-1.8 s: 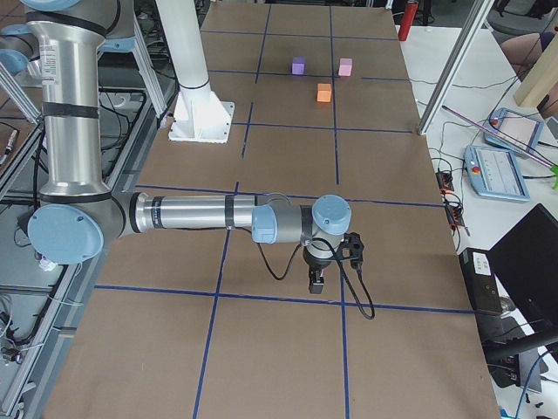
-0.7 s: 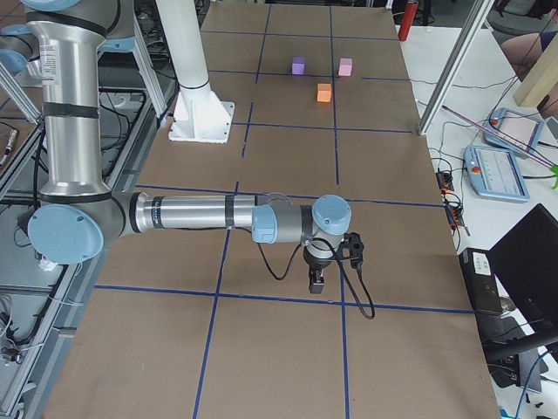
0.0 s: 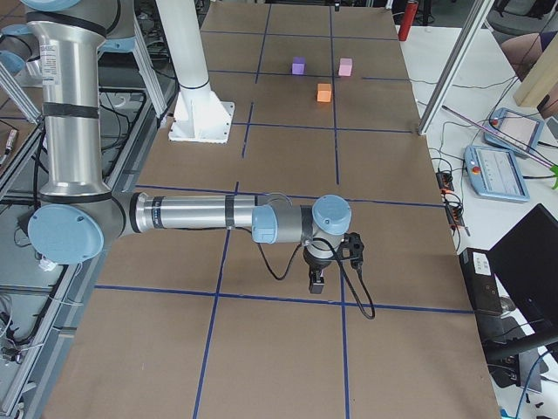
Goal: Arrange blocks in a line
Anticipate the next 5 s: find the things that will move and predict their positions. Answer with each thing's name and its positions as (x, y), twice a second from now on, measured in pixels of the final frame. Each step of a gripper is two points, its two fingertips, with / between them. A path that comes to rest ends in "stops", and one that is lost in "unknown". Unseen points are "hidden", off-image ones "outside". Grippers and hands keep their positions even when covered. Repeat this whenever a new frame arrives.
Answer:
orange block: (324, 93) (324, 93) (324, 93) (324, 93) (324, 93) (324, 93) (324, 93) (325, 90) (327, 82) (329, 73) (330, 67)
robot's left gripper: (333, 8)/(332, 14) (332, 33)/(330, 39) (321, 58)/(319, 65) (315, 78)/(314, 86) (317, 77)/(317, 87) (319, 79)/(319, 90) (321, 83)/(321, 93) (320, 88)/(321, 98) (319, 92)/(320, 100) (323, 84)/(323, 89) (329, 56)/(329, 62)

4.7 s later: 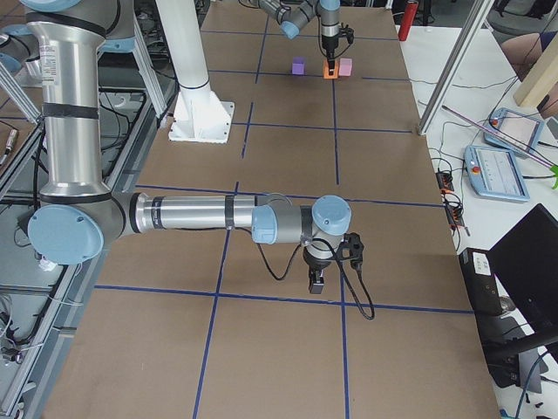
robot's left gripper: (326, 71)/(327, 76) (326, 51)/(326, 57) (324, 56)/(324, 61) (324, 60)/(324, 65) (319, 67)/(319, 72) (318, 69)/(317, 74) (317, 68)/(317, 73) (316, 68)/(317, 74) (316, 65)/(317, 74) (320, 60)/(320, 69) (325, 43)/(326, 52)

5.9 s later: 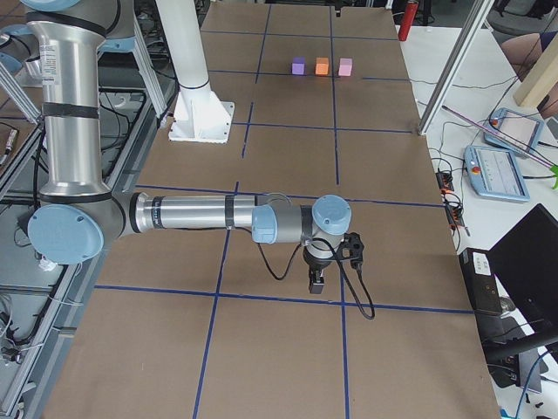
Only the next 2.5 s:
robot's left gripper: (336, 5)/(333, 13) outside outside outside stops

